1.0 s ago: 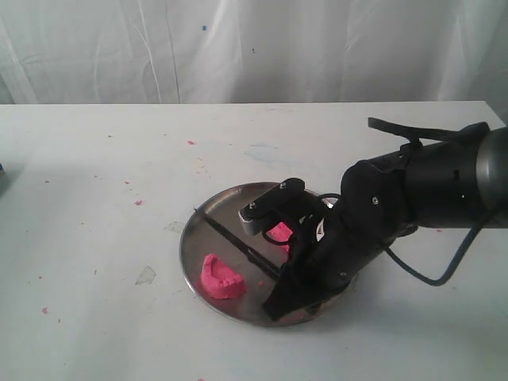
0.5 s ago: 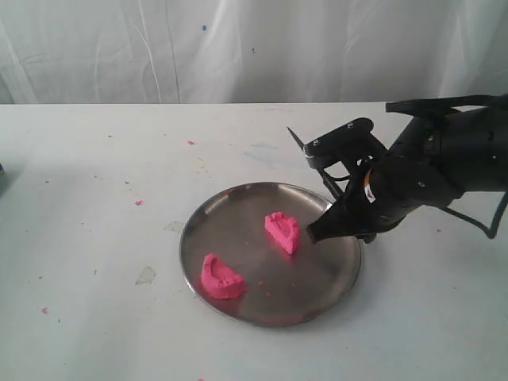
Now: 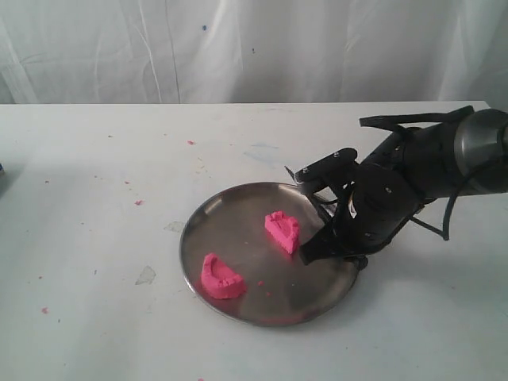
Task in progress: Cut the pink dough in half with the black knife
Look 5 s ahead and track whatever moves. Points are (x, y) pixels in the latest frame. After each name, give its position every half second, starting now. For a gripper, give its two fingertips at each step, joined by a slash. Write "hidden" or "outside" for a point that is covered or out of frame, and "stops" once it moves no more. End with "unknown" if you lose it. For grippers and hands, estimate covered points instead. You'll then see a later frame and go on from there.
black knife: (324, 215) (314, 220) (305, 225) stops
black robot gripper: (304, 255)/(317, 244) (298, 257)/(319, 245) (292, 258)/(321, 246) (320, 215)/(347, 207) (381, 199)/(392, 195) (446, 267)/(458, 234) (500, 275)/(506, 262) outside outside outside outside

